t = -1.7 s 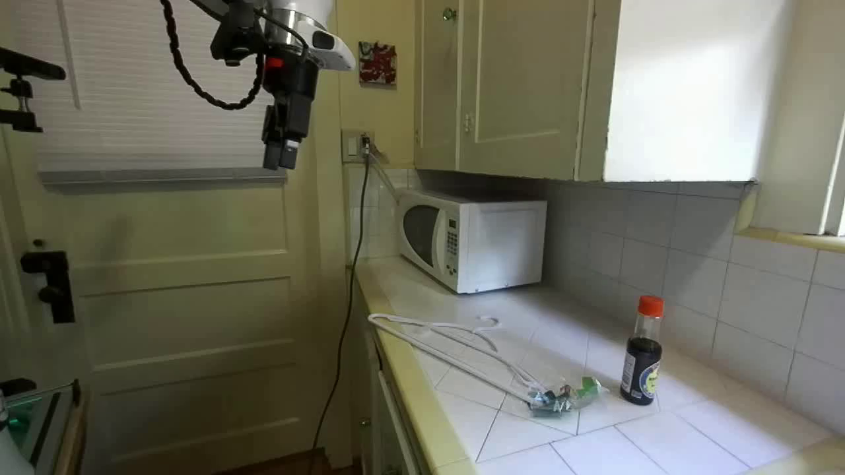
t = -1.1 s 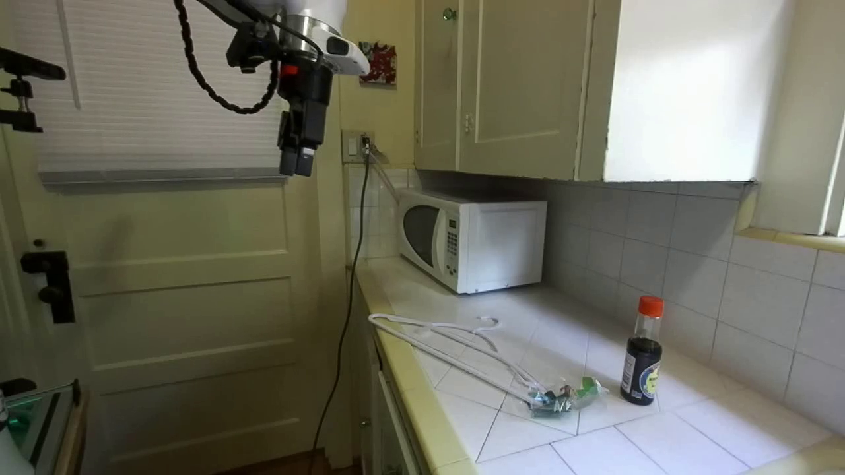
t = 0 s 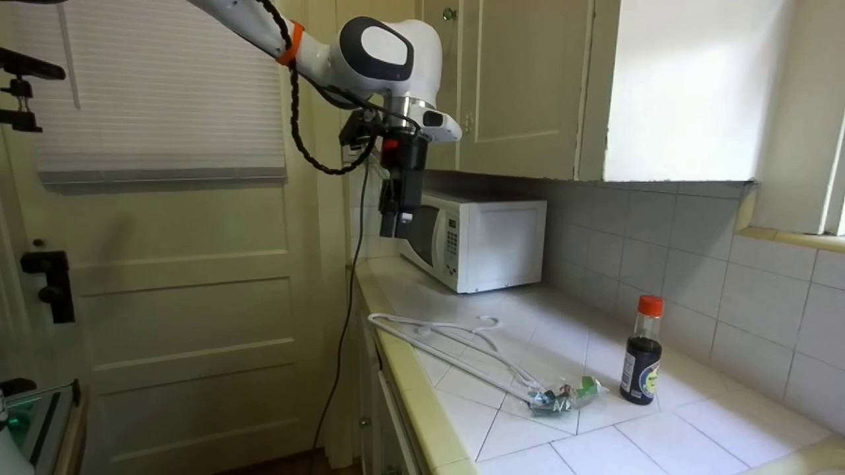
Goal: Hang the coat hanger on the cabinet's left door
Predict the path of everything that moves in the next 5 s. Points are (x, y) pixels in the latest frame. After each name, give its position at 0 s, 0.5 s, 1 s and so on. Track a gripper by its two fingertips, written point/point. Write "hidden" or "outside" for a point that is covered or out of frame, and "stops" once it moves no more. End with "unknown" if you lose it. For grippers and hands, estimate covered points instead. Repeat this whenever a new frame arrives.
gripper: (402, 239)/(387, 238) (437, 276)/(402, 279) (489, 321)/(439, 325) (494, 329)/(443, 328) (524, 322)/(478, 335) (510, 335)/(469, 349) (514, 343)/(470, 352) (518, 339)/(474, 346) (524, 338)/(480, 347) (526, 351)/(490, 357) (515, 360)/(500, 362)

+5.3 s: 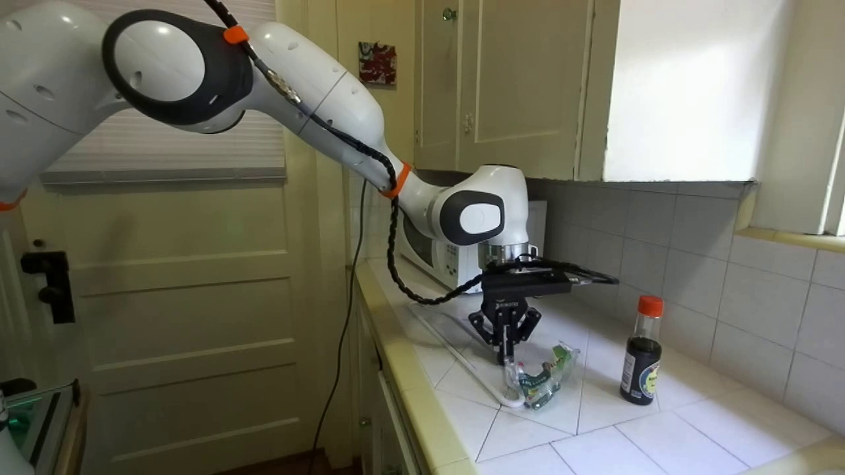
white coat hanger: (467, 348) (462, 345) (446, 321) (434, 317) (434, 302) (438, 271) (439, 269) (428, 279) (433, 260) (436, 221) (435, 202)
gripper: (510, 362)/(504, 363) (499, 363)/(492, 363) (477, 333)/(470, 334) (459, 327)/(452, 328) (449, 317)/(443, 319) (453, 266)/(448, 269) (450, 269)/(446, 273) (430, 282)/(426, 288) (439, 266)/(435, 272) (436, 212)/(433, 218) (437, 213)/(435, 220)

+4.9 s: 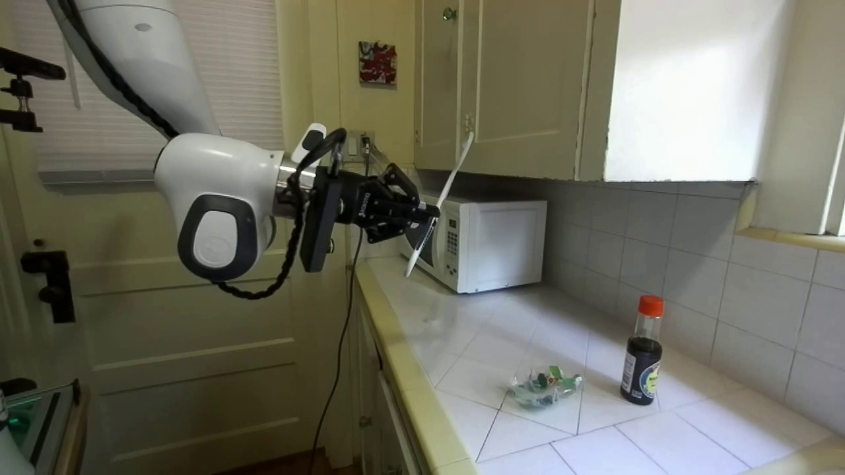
white coat hanger: (434, 212) (438, 174) (431, 116) (425, 69) (425, 56) (431, 53) (434, 54) (436, 57) (441, 63) (451, 71) (459, 78)
gripper: (436, 214)/(434, 220) (443, 182)/(441, 189) (434, 115)/(434, 123) (433, 41)/(433, 49) (430, 40)/(429, 48) (438, 35)/(438, 42) (444, 42)/(442, 49) (444, 44)/(443, 50) (454, 51)/(452, 57) (461, 58)/(459, 64) (470, 69)/(459, 94)

